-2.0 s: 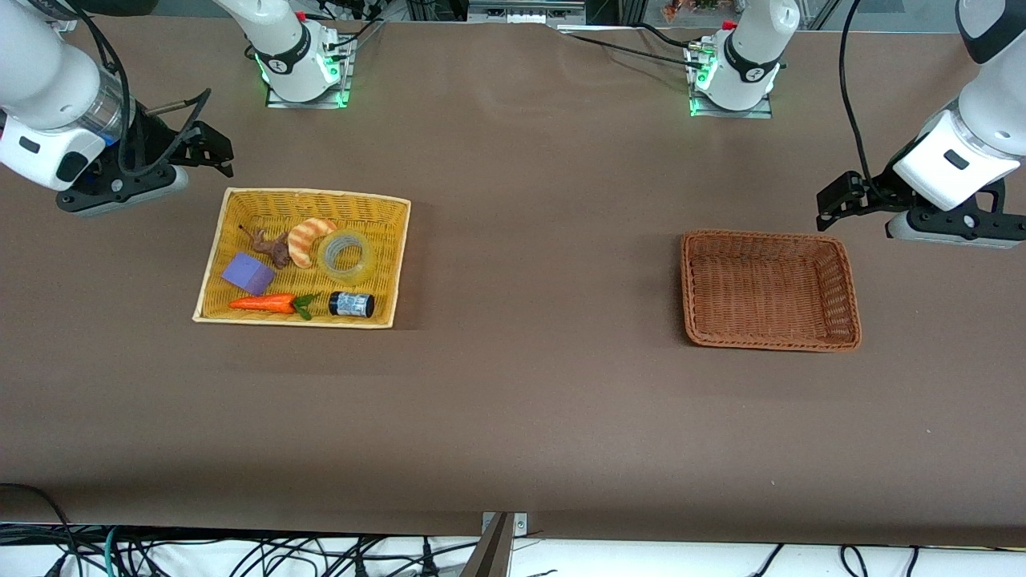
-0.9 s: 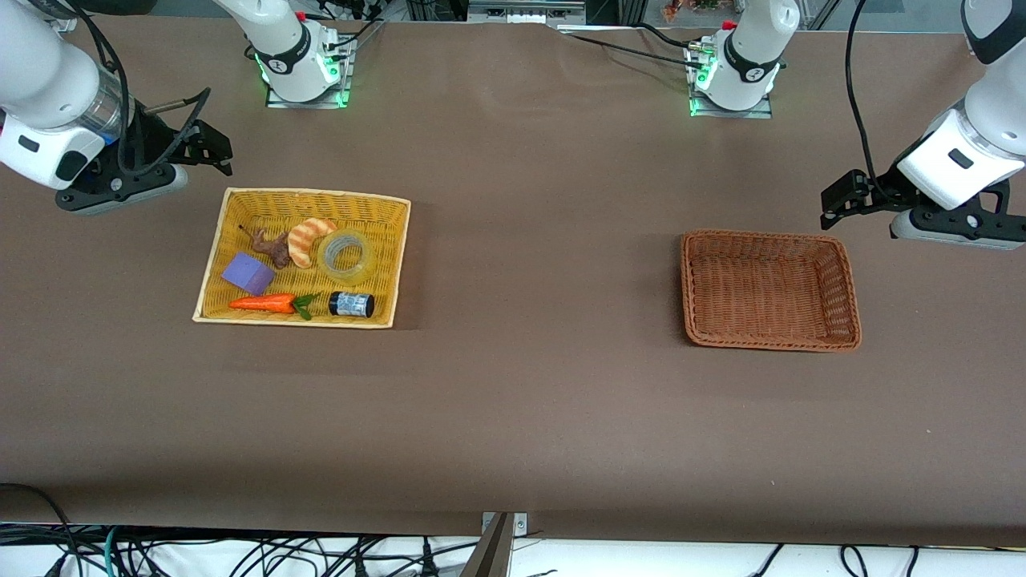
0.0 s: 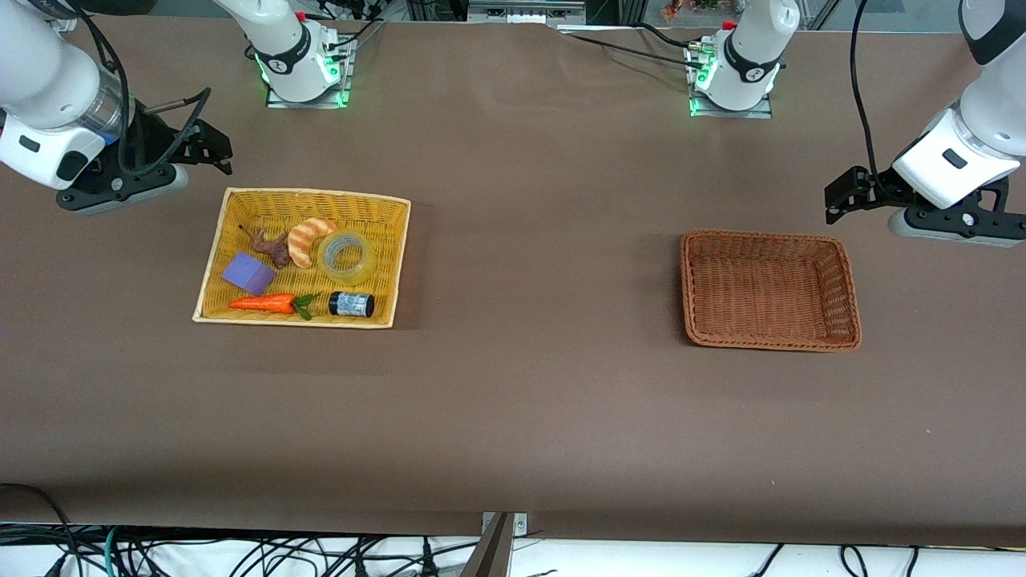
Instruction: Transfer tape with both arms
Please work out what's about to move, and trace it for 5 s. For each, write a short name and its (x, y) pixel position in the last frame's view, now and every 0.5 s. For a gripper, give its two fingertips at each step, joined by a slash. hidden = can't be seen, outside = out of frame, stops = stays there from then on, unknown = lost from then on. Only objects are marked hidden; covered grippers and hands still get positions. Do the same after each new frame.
robot's right gripper: (168, 184)/(229, 168) (168, 185)/(229, 168) (167, 185)/(228, 168) (167, 184)/(228, 168) (167, 184)/(228, 168) (167, 184)/(228, 168) (168, 185)/(228, 168) (170, 185)/(230, 168) (187, 199)/(244, 183) (229, 234)/(279, 222) (283, 256)/(326, 245)

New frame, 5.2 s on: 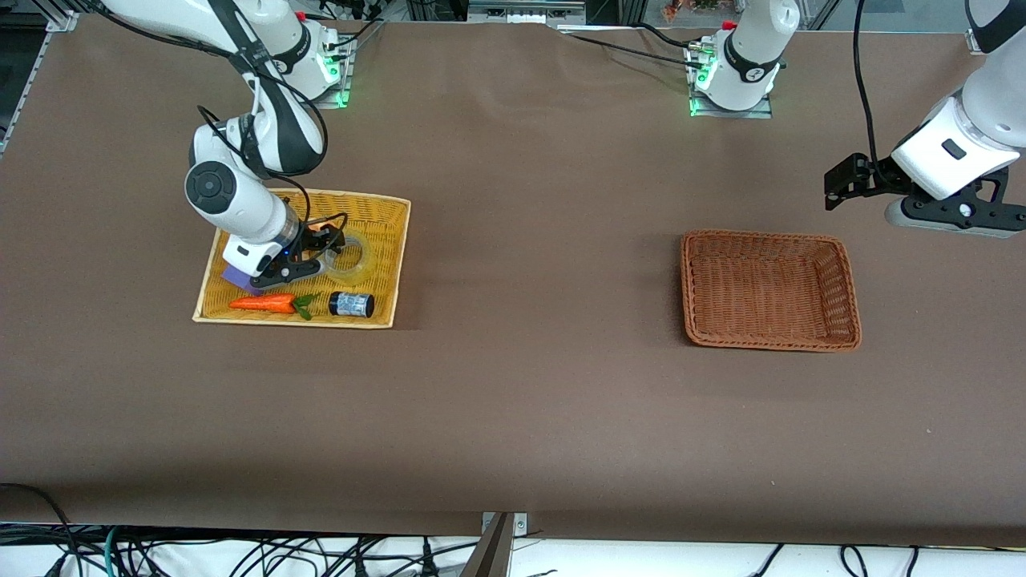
yellow tape roll: (345, 255) (346, 257) (347, 259) (400, 246) (480, 226) (523, 225) (556, 231) (585, 235) stops
robot's left gripper: (830, 204)/(895, 212) (831, 204)/(896, 212) (833, 204)/(898, 212) (845, 210)/(909, 216) (858, 213)/(923, 218) (856, 214)/(922, 219) (858, 217)/(924, 222) (835, 233)/(897, 240) (785, 220)/(844, 233) (669, 229)/(717, 248) (597, 223)/(632, 244)
robot's right gripper: (295, 258)/(336, 247) (310, 263)/(340, 255) (317, 263)/(326, 261) (329, 251)/(340, 248) (439, 225)/(450, 224) (545, 218)/(555, 218) (559, 222)/(568, 223) (531, 238)/(568, 243) (334, 241)/(390, 234) (213, 215)/(270, 199) (175, 201)/(232, 183)

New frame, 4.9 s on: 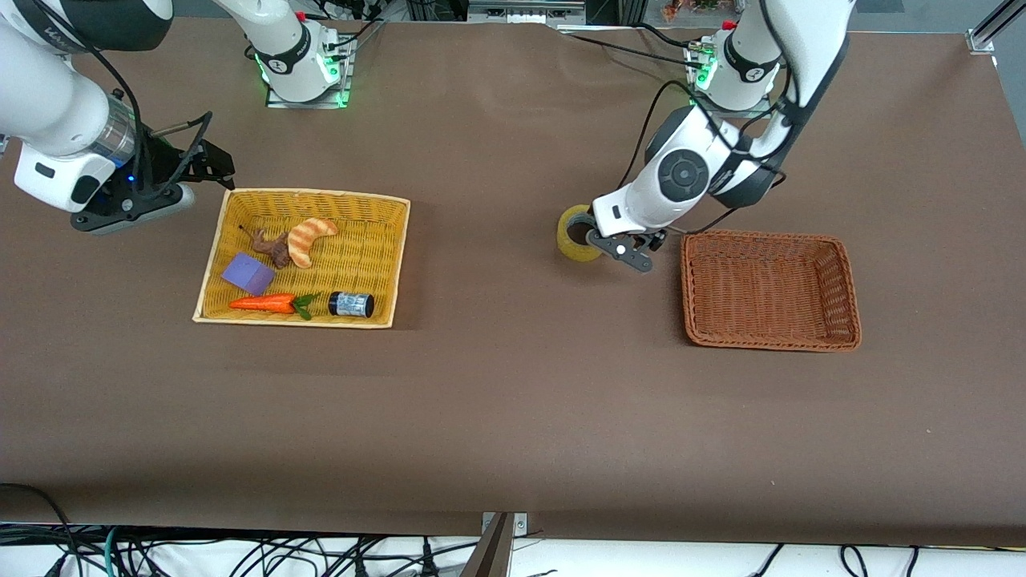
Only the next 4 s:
yellow tape roll: (580, 232) (582, 233) (601, 235) (707, 249) (751, 282) (741, 293) stops
robot's left gripper: (600, 220)/(637, 241) (597, 235)/(615, 248) (611, 243)/(620, 248) (748, 259)/(759, 265) (764, 294)/(772, 301) (753, 290)/(783, 318) (786, 267)/(842, 295) (839, 221)/(906, 231) (834, 216)/(899, 224)

